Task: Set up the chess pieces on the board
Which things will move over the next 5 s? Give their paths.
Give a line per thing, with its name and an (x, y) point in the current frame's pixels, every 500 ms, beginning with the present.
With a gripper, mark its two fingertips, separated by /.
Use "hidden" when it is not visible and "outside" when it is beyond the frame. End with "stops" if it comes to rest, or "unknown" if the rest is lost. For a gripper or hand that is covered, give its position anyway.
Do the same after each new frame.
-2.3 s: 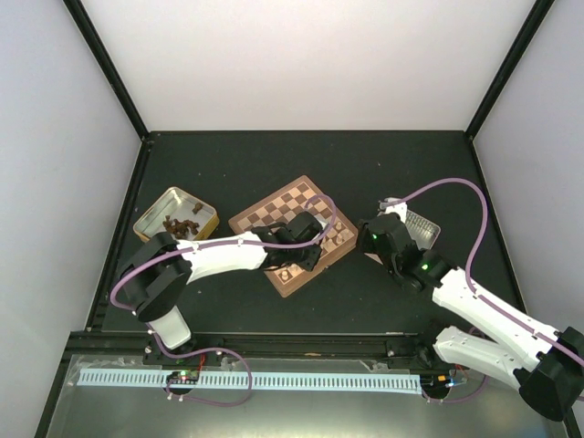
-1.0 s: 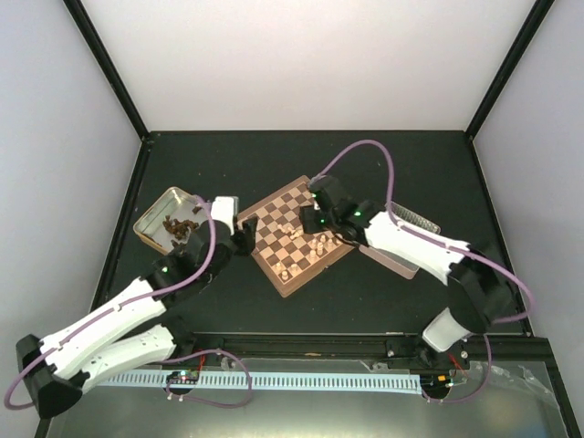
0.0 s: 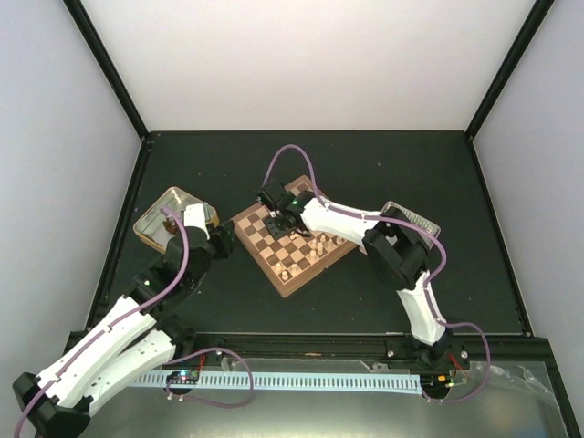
left gripper: (234, 222)/(232, 245) (234, 223)/(232, 246) (236, 224)/(234, 247) (248, 227)/(243, 248) (266, 227)/(264, 242) (270, 224)/(276, 232) (271, 224)/(277, 232) (271, 224)/(276, 230) (272, 224)/(274, 229) (273, 231)/(274, 233) (275, 229)/(277, 232)
right gripper: (277, 226)/(284, 235) (279, 227)/(284, 233) (280, 226)/(284, 231) (278, 217)/(280, 222) (272, 209)/(273, 214) (268, 217)/(270, 221) (267, 216)/(268, 221) (268, 216)/(270, 222) (269, 216)/(271, 222) (270, 223)/(273, 231) (274, 223)/(277, 231)

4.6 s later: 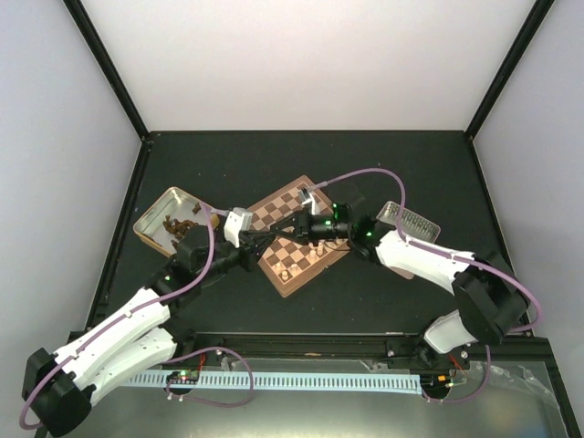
light wooden pawn: (273, 231) (276, 229) hidden hidden hidden hidden hidden (287, 262) stops
left gripper: (274, 233)/(275, 235) (276, 228)/(278, 231) (280, 230)/(281, 234) (286, 241)/(285, 245) (292, 256)/(288, 260) (291, 260)/(286, 264) (294, 256)/(288, 262) (299, 245)/(293, 250) (302, 236)/(295, 241) (301, 235)/(297, 239) (302, 234)/(298, 237)
right gripper: (270, 225)/(274, 233) (275, 222)/(278, 230) (304, 213)/(310, 228) (329, 210)/(337, 229) (335, 214)/(340, 233) (334, 214)/(340, 234) (334, 214)/(340, 234) (336, 215)/(342, 234) (338, 216)/(344, 235) (339, 216)/(344, 235) (334, 217)/(341, 235)

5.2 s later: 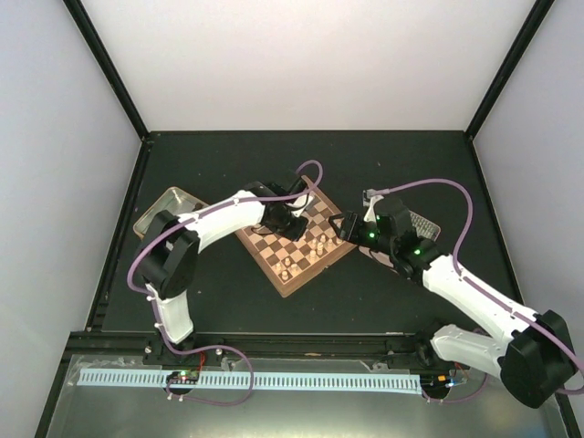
tall light wooden chess piece: hidden (305, 226) (304, 226) (304, 224) (306, 224) hidden hidden hidden (303, 260) stops
left gripper: (302, 233)/(298, 236) (302, 229)/(300, 234) (302, 230)/(301, 234) (300, 228)/(299, 234) (284, 230)/(281, 237) (276, 231)/(274, 236) (276, 231)/(275, 236) (277, 231)/(275, 236) (281, 230)/(279, 235) (287, 227)/(286, 231) (287, 227)/(286, 231)
right gripper: (329, 217)/(338, 235) (316, 217)/(325, 229) (304, 212)/(310, 221) (306, 212)/(308, 217) (304, 221)/(307, 227) (302, 252)/(304, 257) (299, 257)/(303, 263) (298, 254)/(303, 264) (295, 247)/(302, 261) (289, 241)/(299, 254) (291, 235)/(300, 249)

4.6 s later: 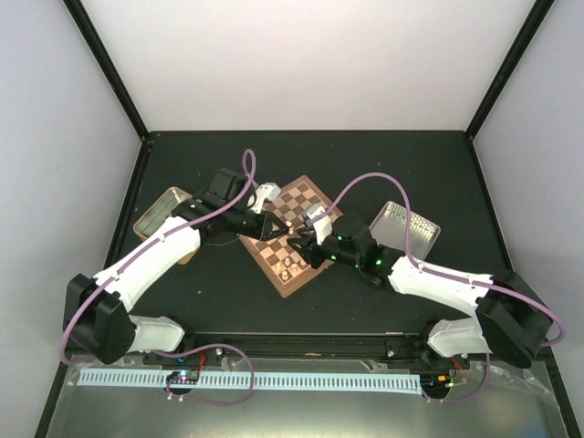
left gripper: (288, 226)/(287, 230) (286, 227)/(286, 231) (285, 228)/(284, 232) (277, 236)/(275, 241) (272, 240)/(269, 246) (273, 238)/(269, 243) (273, 236)/(270, 241) (274, 235)/(271, 240) (275, 233)/(272, 238) stops
right gripper: (287, 240)/(297, 253) (293, 233)/(301, 248) (298, 226)/(305, 244) (306, 222)/(312, 243) (309, 221)/(316, 244) (309, 221)/(316, 244) (309, 221)/(316, 244) (309, 222)/(316, 244) (309, 222)/(316, 244) (309, 222)/(316, 244) (306, 227)/(314, 246)

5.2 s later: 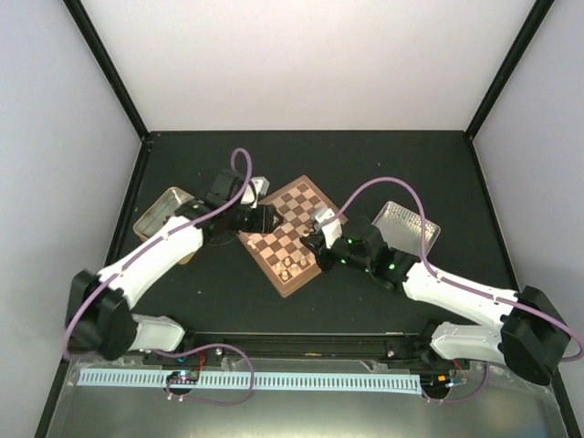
light wooden pawn: (284, 220) (299, 224) hidden hidden hidden hidden (301, 230) (300, 213) (300, 206) stops
left gripper: (283, 217)/(283, 222) (297, 222)/(297, 226) (294, 229)/(294, 233) (293, 233)/(293, 236) (292, 237)/(291, 241) (294, 237)/(293, 242) (298, 230)/(298, 234) (298, 210)/(298, 213) (297, 202)/(297, 206) stops
right gripper: (300, 238)/(312, 253) (289, 242)/(302, 252) (284, 238)/(296, 247) (286, 237)/(295, 246) (287, 236)/(295, 246) (288, 236)/(296, 246) (307, 225)/(301, 239) (314, 209)/(317, 224) (308, 198)/(309, 208) (301, 201)/(299, 208) (300, 202)/(298, 207)

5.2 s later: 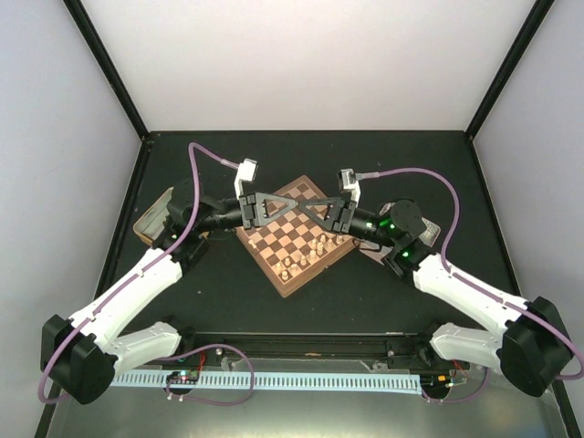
light wooden pawn: (298, 204) (310, 198) hidden hidden hidden hidden hidden hidden hidden hidden (313, 244)
left gripper: (297, 202)/(297, 205) (275, 202)/(272, 210) (256, 215)/(251, 237) (253, 218)/(249, 239) (255, 220)/(251, 240) (255, 220)/(251, 240) (256, 220)/(251, 240) (256, 222)/(252, 241) (258, 223)/(253, 242) (261, 226)/(255, 244) (258, 235)/(255, 249)
right gripper: (299, 203)/(298, 206) (313, 195)/(313, 200) (313, 219)/(317, 223) (299, 235)/(303, 239) (300, 242)/(304, 245) (300, 245)/(304, 249) (300, 245)/(304, 249) (298, 244)/(304, 248) (297, 245)/(302, 250) (297, 245)/(302, 251) (292, 223)/(299, 231)

